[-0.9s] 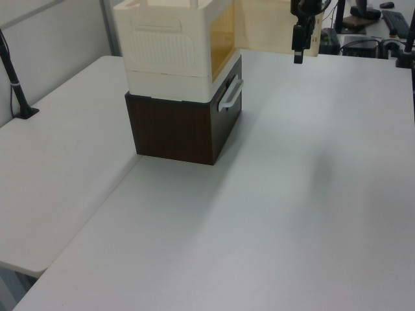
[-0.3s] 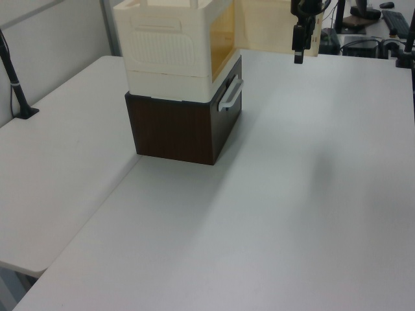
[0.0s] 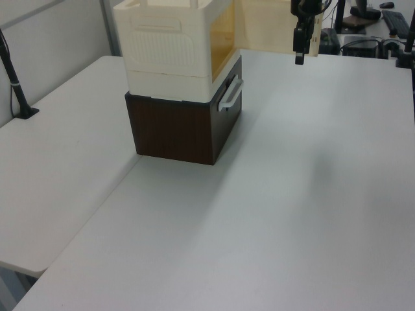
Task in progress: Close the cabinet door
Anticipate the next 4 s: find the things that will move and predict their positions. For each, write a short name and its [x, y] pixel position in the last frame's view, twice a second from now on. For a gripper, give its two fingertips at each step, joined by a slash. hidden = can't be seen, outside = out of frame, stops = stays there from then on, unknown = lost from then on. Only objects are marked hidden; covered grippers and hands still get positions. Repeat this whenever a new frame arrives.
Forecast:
cream cabinet door: [280, 26] [280, 26] [280, 26] [280, 26] [280, 26] [270, 32] [229, 38] [224, 37] [224, 37]
gripper: [304, 54]/[299, 64] [302, 62]/[302, 62] [305, 22]/[304, 22] outside outside [301, 12]/[301, 12] [283, 15]/[283, 15] [280, 35]/[280, 35] [289, 66]/[289, 67]

